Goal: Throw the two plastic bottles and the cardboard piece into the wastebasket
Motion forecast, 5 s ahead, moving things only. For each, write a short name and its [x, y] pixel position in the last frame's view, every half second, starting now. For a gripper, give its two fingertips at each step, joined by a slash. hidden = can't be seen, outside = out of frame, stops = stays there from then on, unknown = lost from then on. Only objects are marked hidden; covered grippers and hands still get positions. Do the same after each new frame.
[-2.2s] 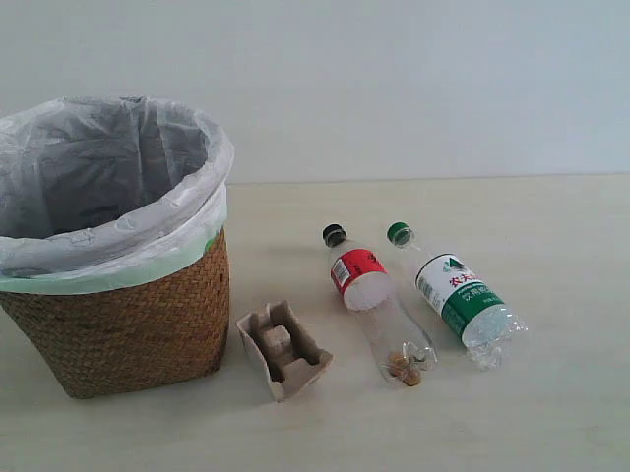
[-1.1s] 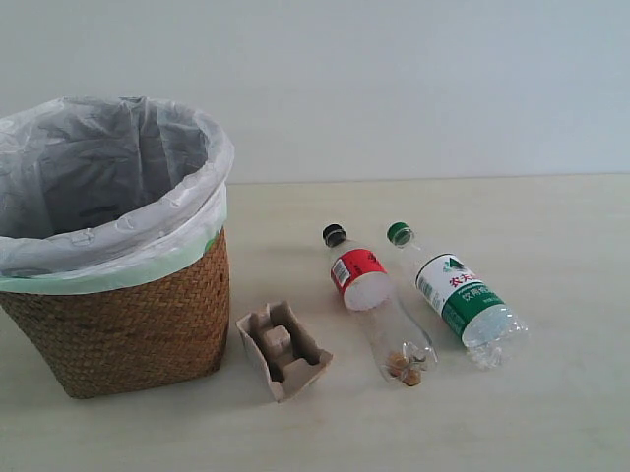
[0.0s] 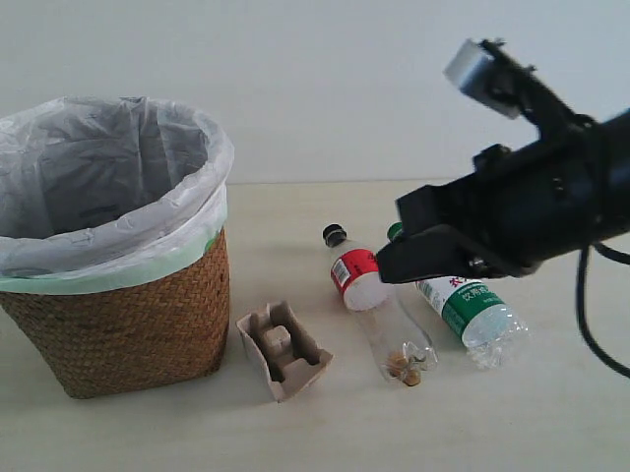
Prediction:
green-label plastic bottle: [458, 296] [458, 296] [453, 296] [449, 296] [472, 283] [512, 221] [565, 183] [621, 184] [407, 206] [192, 227] [108, 235]
robot's right gripper: [386, 267]/[391, 267] [439, 243]/[486, 225] [445, 316]/[489, 294] [433, 329]/[482, 305] [441, 323]/[487, 307] [488, 237]/[541, 227] [534, 258]/[598, 249] [605, 223]/outside [315, 93]/[368, 100] outside [314, 98]/[380, 95]

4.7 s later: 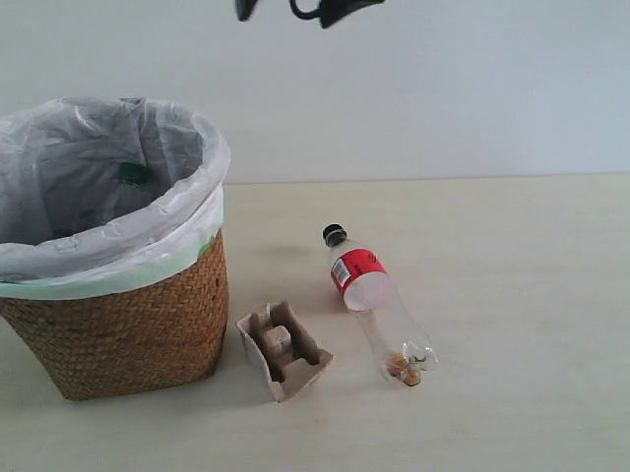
red-label plastic bottle: [379, 307] [379, 307] [379, 307] [379, 307] [419, 266] [474, 209] [564, 142] [598, 164] [189, 102] [112, 164] [61, 205]
robot's right gripper: [241, 13]/[316, 21] [335, 169]/[397, 158] [370, 296]/[422, 278] [357, 339]/[405, 323] [368, 290]/[406, 277] [453, 237]/[496, 233] [532, 195]/[580, 195] [562, 214]/[610, 216] outside outside [347, 89]/[418, 65]

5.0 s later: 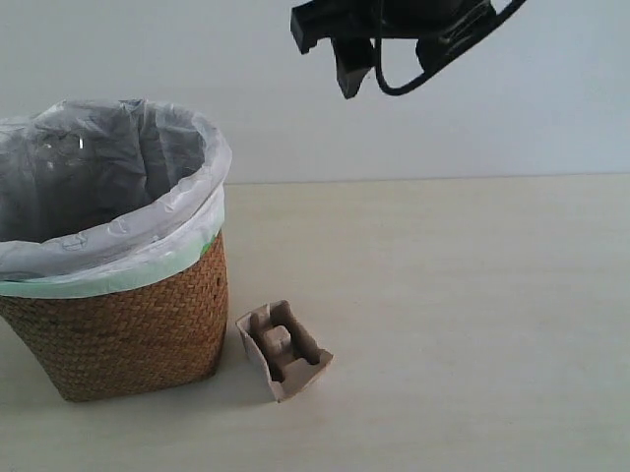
moulded cardboard piece: [282, 351] [282, 351] [282, 351] [282, 351] [282, 351] [282, 351] [282, 351] [282, 351] [282, 351] [290, 346] [338, 323]
robot's right gripper: [347, 89]/[418, 65] [289, 213]/[348, 193] [259, 308]/[312, 283] [268, 316]/[320, 288] [278, 333]/[329, 307] [280, 338]/[329, 308] [271, 339]/[323, 314] [278, 333]/[330, 308] [302, 325]/[332, 311] [318, 360]/[347, 344] [367, 338]/[375, 333]

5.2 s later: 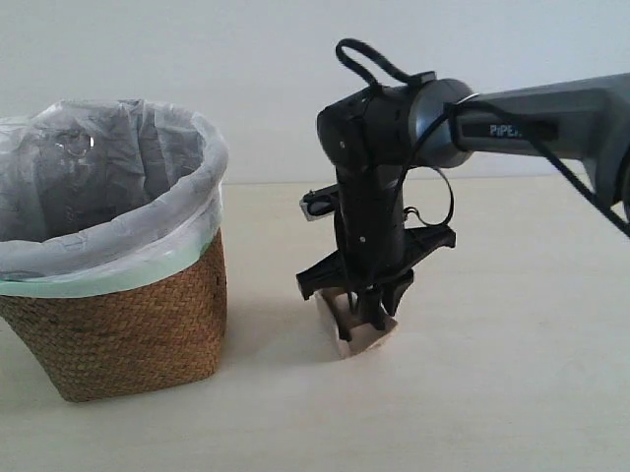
moulded cardboard piece: [354, 316] [357, 313] [358, 312] [358, 312] [358, 312] [359, 312] [366, 298] [404, 220] [567, 242] hidden [279, 35]
robot's right gripper: [376, 318]/[384, 315] [452, 303]/[461, 301] [364, 269]/[418, 261] [307, 299]/[357, 283] [318, 296]/[368, 277] [324, 325]/[373, 307] [342, 327]/[365, 319] [357, 221]/[384, 213] [522, 264]/[554, 260] outside [272, 57]/[310, 63]

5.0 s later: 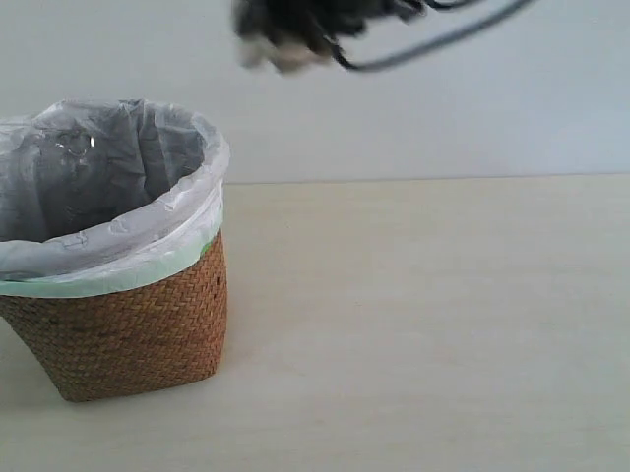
moulded cardboard piece: [279, 35] [98, 222] [85, 248] stops
robot's right gripper: [220, 14]/[270, 28] outside [357, 30]/[359, 29] [351, 167]/[353, 166] [420, 231]/[422, 230] [436, 205]/[438, 204] outside outside outside outside outside

